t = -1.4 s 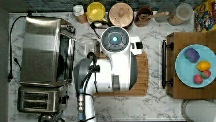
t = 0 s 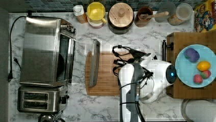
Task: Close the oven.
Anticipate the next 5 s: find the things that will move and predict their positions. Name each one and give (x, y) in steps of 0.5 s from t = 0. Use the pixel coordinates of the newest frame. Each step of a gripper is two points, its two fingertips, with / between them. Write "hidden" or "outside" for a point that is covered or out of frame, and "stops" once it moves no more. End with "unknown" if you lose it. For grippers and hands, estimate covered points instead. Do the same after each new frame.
glass toaster oven door: (85, 62) (85, 62) (85, 62) (85, 62) (85, 62) (85, 62) (85, 62) (85, 62) (83, 62) (79, 61) (74, 61)
gripper: (120, 63)/(118, 62) (112, 64)/(110, 63) (110, 64)/(108, 64) (104, 72)/(102, 72) (101, 67)/(100, 66) (99, 64)/(97, 64) (98, 64)/(96, 64) (98, 64)/(96, 64) (94, 63)/(92, 63) (88, 61)/(85, 61) (77, 61)/(74, 61)

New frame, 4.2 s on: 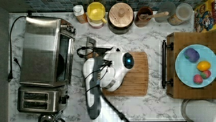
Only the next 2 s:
glass toaster oven door: (81, 62) (77, 61) (72, 60) (66, 60) (63, 59)
gripper: (91, 63)/(89, 62) (83, 60)/(81, 60) (74, 63)/(71, 63) (63, 68)/(61, 69) (51, 69)/(48, 69)

